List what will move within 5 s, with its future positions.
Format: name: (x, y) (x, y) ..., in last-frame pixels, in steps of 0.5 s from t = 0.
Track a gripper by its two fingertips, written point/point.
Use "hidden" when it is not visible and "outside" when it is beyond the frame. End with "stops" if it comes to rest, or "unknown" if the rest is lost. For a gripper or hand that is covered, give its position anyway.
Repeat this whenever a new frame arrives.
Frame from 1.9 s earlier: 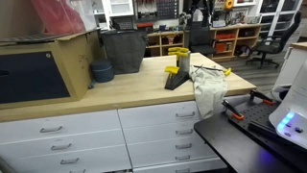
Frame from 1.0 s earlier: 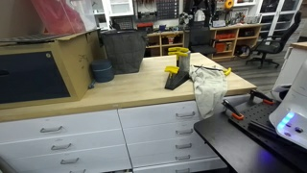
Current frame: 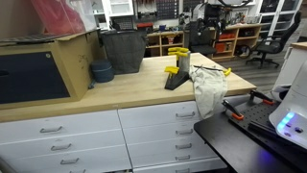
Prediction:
gripper: (216, 40)/(201, 40) (216, 41)/(200, 41) (221, 54)/(206, 56) (228, 61)/(213, 64) (225, 63)/(211, 64) (215, 62)/(202, 63) (213, 66)/(200, 67) (208, 72)/(196, 72) (204, 73)/(195, 72) (201, 74)/(195, 73) (199, 74)/(195, 74)

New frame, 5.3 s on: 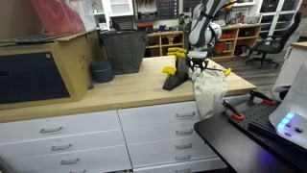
small yellow T-handle hex key: (194, 73) (194, 73) (194, 73) (193, 73) (193, 73) (193, 73) (193, 71) (197, 62) (205, 61) (215, 73) (219, 77)
gripper: (201, 74)/(194, 73) (203, 73)/(191, 71) (201, 72)/(189, 71) (194, 72)/(188, 71) (194, 72)/(190, 72) (196, 73)/(191, 73) (194, 72)/(193, 72) (198, 59)/(197, 59) (206, 60)/(205, 60) (216, 73)/(215, 73) (222, 73)/(217, 75)

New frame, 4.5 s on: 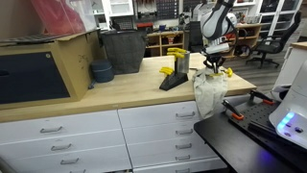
small yellow T-handle hex key: (215, 74) (219, 77) (221, 78) (223, 78) (225, 78) (226, 78) (227, 77) (228, 74) (224, 66) (221, 59) (217, 50)
gripper: (216, 73)/(215, 73) (222, 73)/(216, 75) (227, 70)/(213, 75) (233, 74)/(219, 78) (231, 76)/(225, 78) (230, 76)/(223, 78) (231, 78)/(223, 82) (231, 78)/(229, 79) (227, 76)/(226, 76) (222, 66)/(221, 66) (216, 57)/(215, 57)

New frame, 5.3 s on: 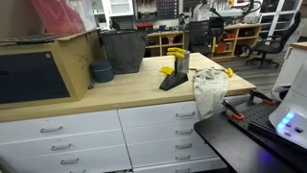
small yellow T-handle hex key: (214, 45) (206, 36) (198, 34) (192, 32) (186, 34) (187, 39) (190, 39) (189, 38) (187, 39) (188, 40) (187, 44)
gripper: (213, 52)/(212, 52) (204, 44)/(204, 43) (196, 41)/(196, 41) (190, 38)/(189, 38) (185, 39)/(184, 39) (185, 45)/(184, 45) (188, 43)/(188, 43) (188, 42)/(187, 42) (185, 43)/(185, 43) (186, 44)/(186, 44) (195, 45)/(190, 43)

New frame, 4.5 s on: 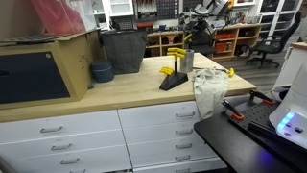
small yellow T-handle hex key: (188, 40) (187, 45) (186, 49) stops
gripper: (186, 44)/(186, 44) (195, 45)/(190, 43) (202, 41)/(193, 37) (214, 29)/(200, 28) (214, 32)/(200, 35) (212, 37)/(198, 40) (214, 39)/(200, 42) (214, 41)/(199, 44) (204, 37)/(189, 39) (198, 44)/(184, 48) (209, 48)/(194, 54)

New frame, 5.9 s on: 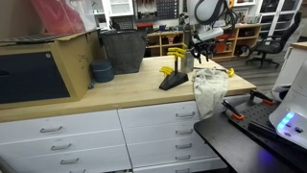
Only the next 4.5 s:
gripper: (207, 61)/(200, 63) (213, 59)/(202, 62) (207, 60)/(192, 62) (201, 74)/(195, 74) (191, 75)/(191, 75) (191, 79)/(191, 79) (189, 75)/(188, 75) (183, 77)/(183, 77) (183, 77)/(183, 77) (189, 80)/(189, 80)

